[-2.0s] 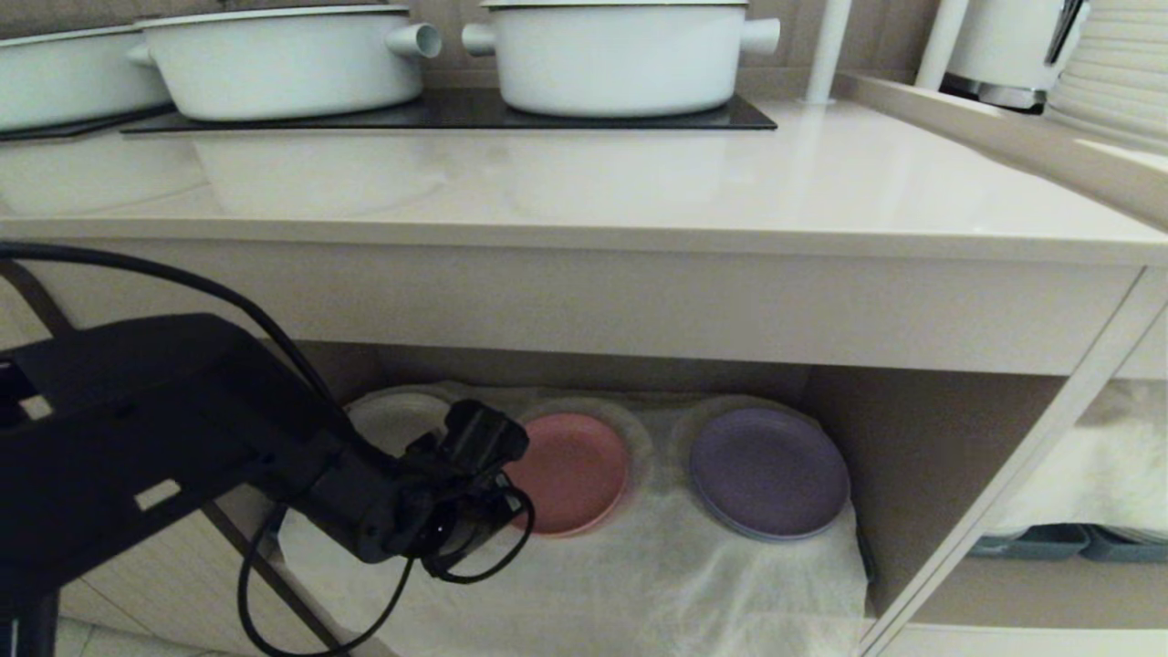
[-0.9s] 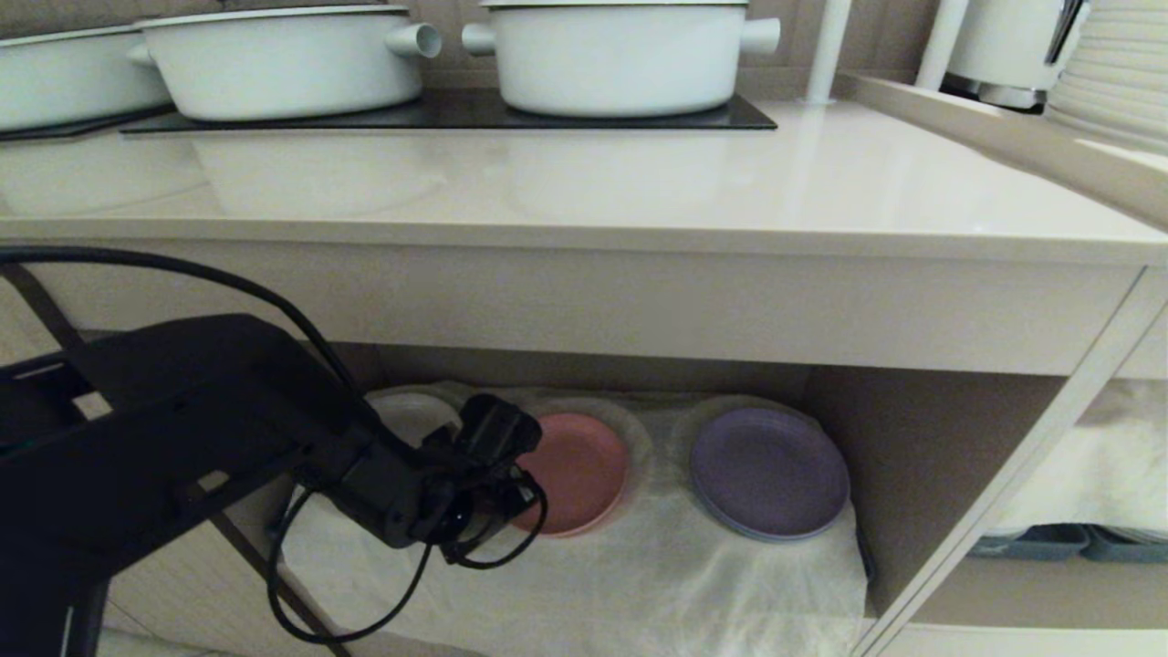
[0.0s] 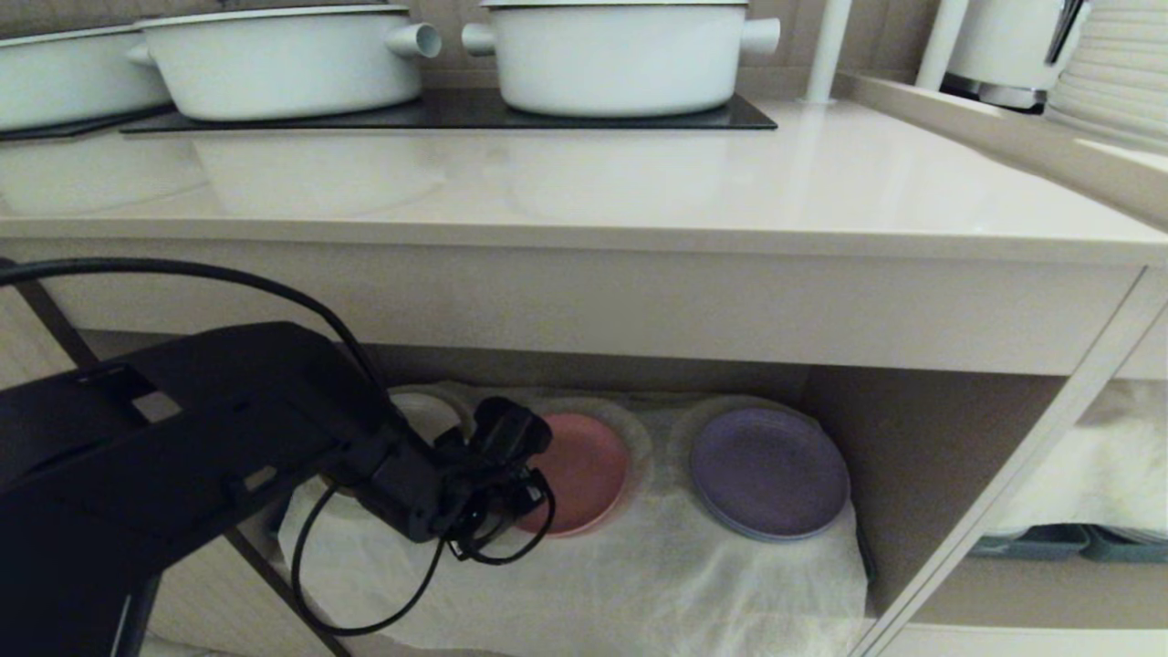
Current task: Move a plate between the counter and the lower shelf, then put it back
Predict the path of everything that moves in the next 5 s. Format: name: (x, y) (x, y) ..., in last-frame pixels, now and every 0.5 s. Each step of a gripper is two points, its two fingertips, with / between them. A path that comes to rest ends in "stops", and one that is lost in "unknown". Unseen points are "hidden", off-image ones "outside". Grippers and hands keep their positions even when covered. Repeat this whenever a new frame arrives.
pink plate: (564, 474) (564, 474) (564, 474) (568, 475) (575, 476) (574, 477) (570, 482) (563, 494) (557, 510) (550, 527) (536, 549)
robot's left gripper: (479, 537)/(543, 489) (482, 536)/(546, 488) (474, 545)/(542, 502) (487, 531)/(530, 504) (509, 516)/(511, 515) (508, 516)/(510, 514) (502, 517)/(504, 516) (492, 529)/(494, 528) (482, 542)/(484, 541) (473, 556)/(475, 555) (452, 572)/(455, 571)

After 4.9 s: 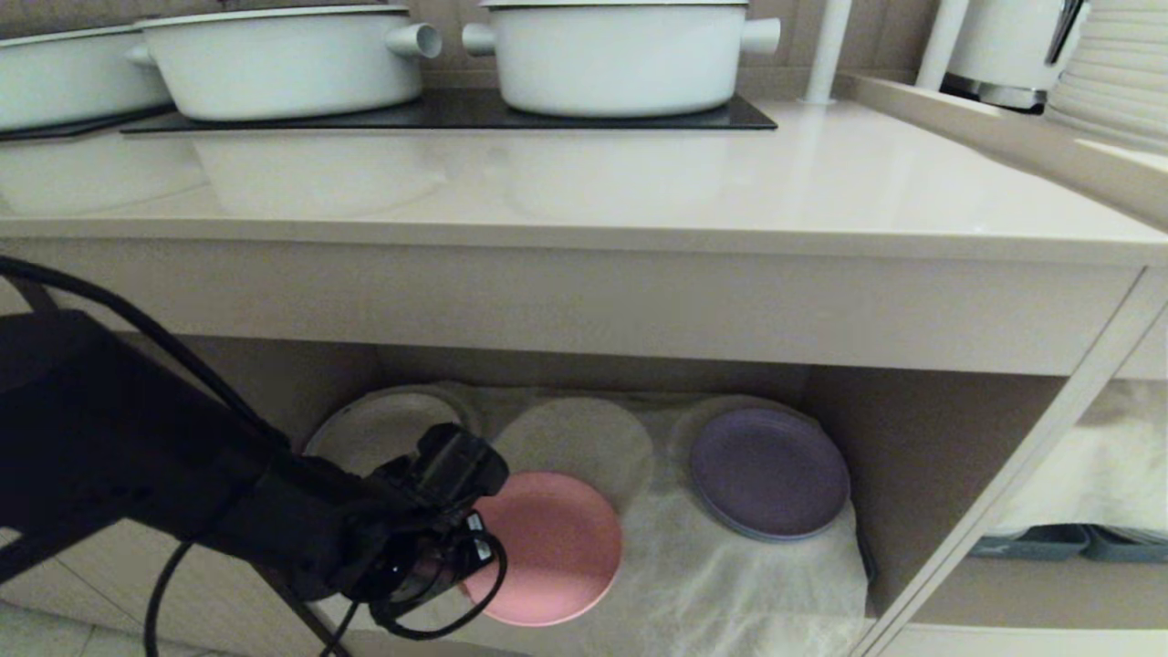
pink plate: (538, 547) (521, 558) (506, 577) (490, 606) (464, 638) (446, 655) (436, 655) (442, 655) (447, 655) (440, 655) (425, 655)
robot's left gripper: (456, 570)/(458, 569) (435, 584)/(437, 583) (413, 610)/(416, 609) (387, 643)/(390, 641) outside outside outside outside outside outside outside

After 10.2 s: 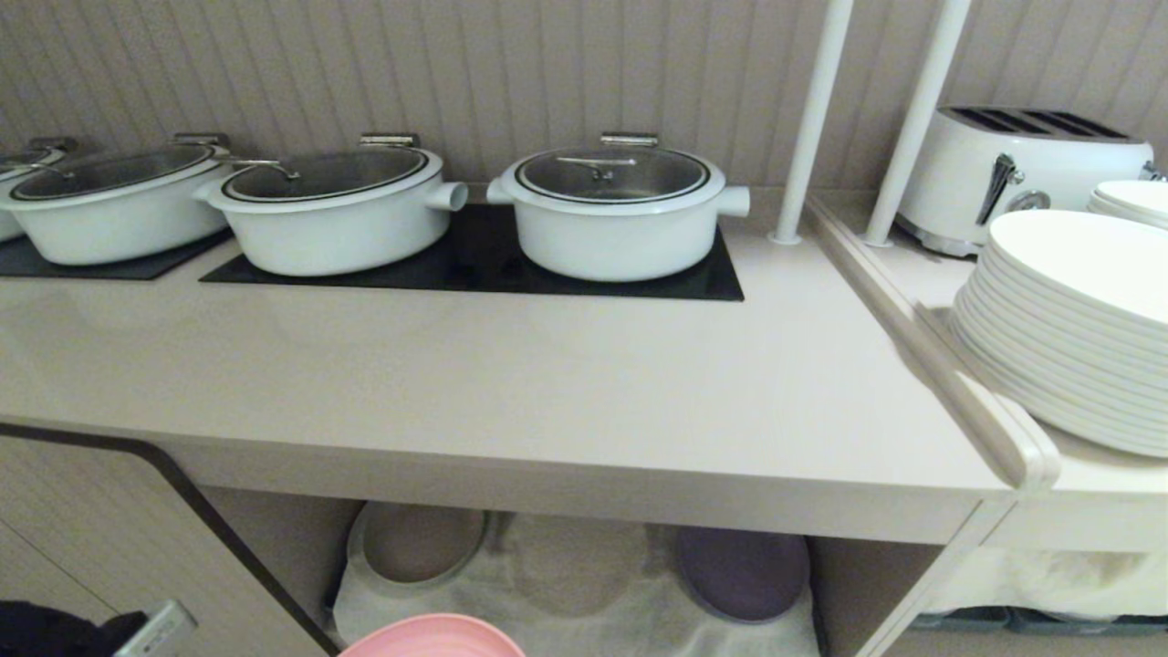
pink plate: (416, 655) (416, 655) (416, 655) (416, 655) (416, 655) (416, 655) (416, 655) (418, 655) (415, 655) (423, 634) (433, 607)
robot's left gripper: outside outside outside outside outside outside outside outside outside outside (313, 640)/(315, 639)

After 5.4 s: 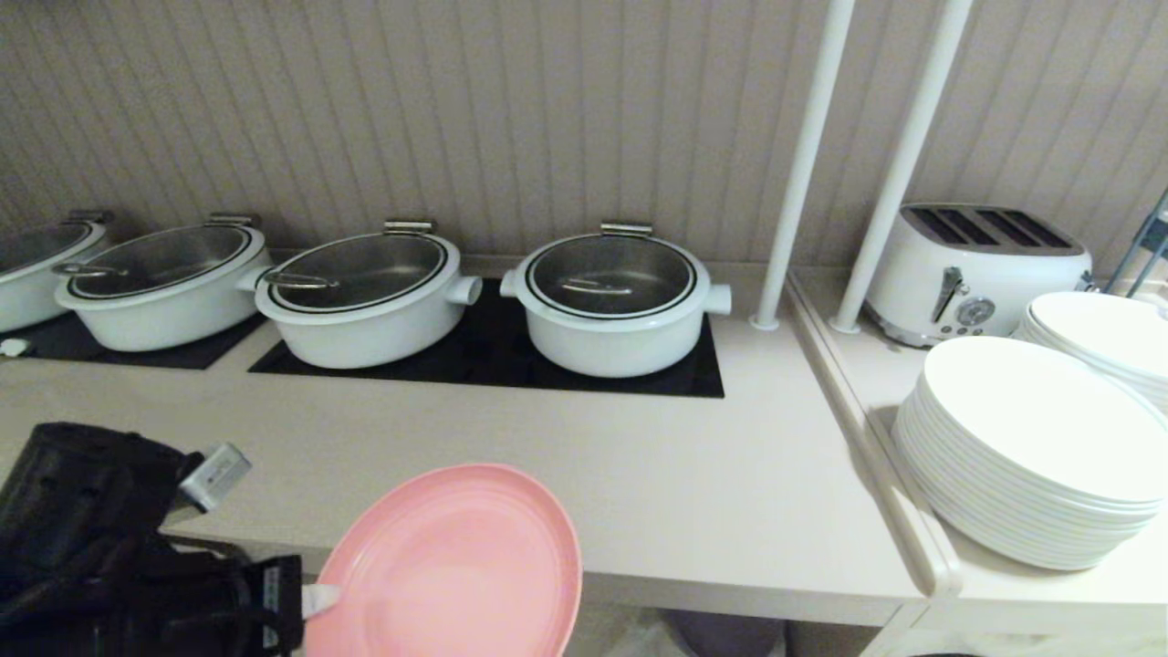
pink plate: (442, 586) (458, 545) (493, 504) (515, 493) (523, 492) (531, 489) (538, 480) stops
robot's left gripper: (329, 595)/(332, 594) (350, 555)/(353, 554) (395, 513)/(397, 512) (426, 504)/(428, 503) (445, 496)/(448, 495) (452, 500)/(454, 499) (461, 490)/(463, 490) (464, 492)/(466, 491) (448, 499)/(482, 483) (433, 499)/(494, 471) (418, 493)/(491, 460)

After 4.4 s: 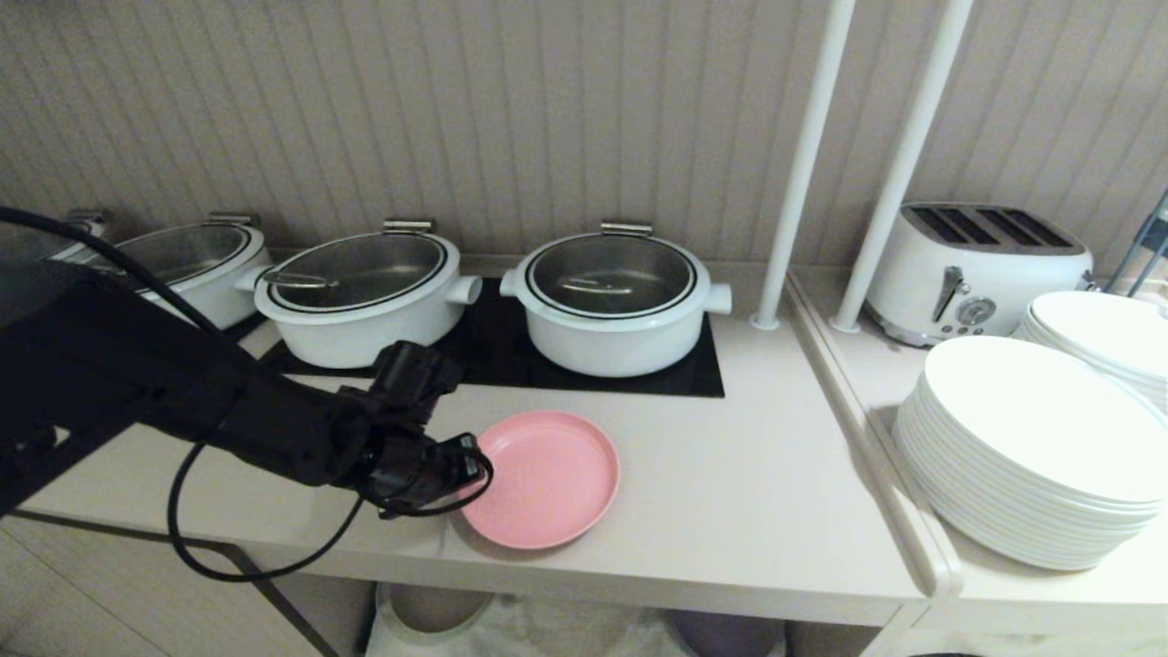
robot's left gripper: (436, 500)/(493, 474) (422, 492)/(493, 459) (401, 506)/(481, 472) (406, 496)/(457, 476) (402, 468)/(405, 467) (375, 476)/(378, 476) (311, 462)/(314, 462) (199, 560)/(202, 562) outside outside outside

